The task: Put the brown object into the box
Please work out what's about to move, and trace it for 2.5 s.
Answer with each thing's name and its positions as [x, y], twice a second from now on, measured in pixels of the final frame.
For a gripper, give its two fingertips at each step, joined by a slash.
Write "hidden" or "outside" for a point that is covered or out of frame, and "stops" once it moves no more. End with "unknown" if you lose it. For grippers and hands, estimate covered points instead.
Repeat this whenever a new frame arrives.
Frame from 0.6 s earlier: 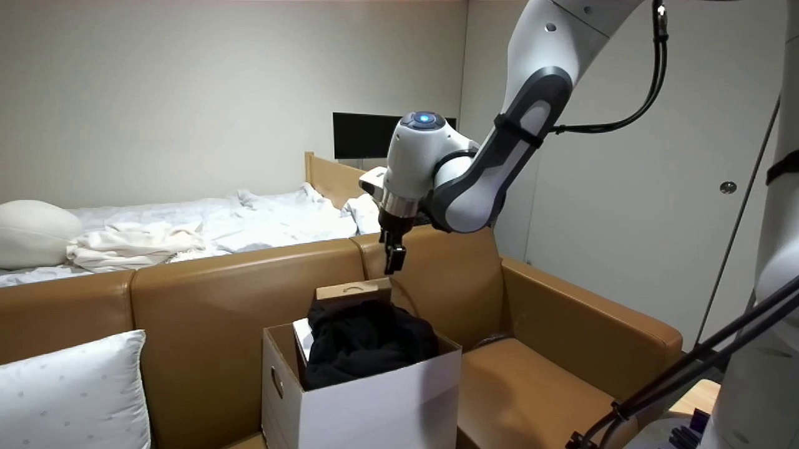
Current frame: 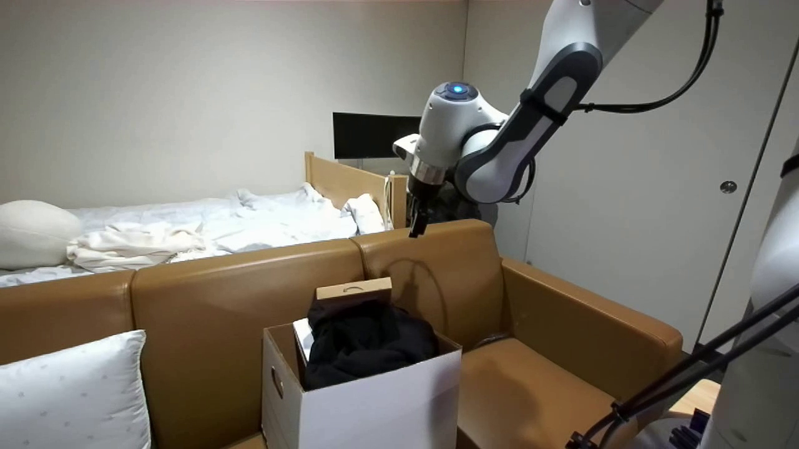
gripper: [412, 209]/[411, 236] [466, 213]/[459, 235] [499, 246]/[483, 260] [510, 246]/[495, 245] [566, 240]/[554, 243] [568, 223]/[557, 230]

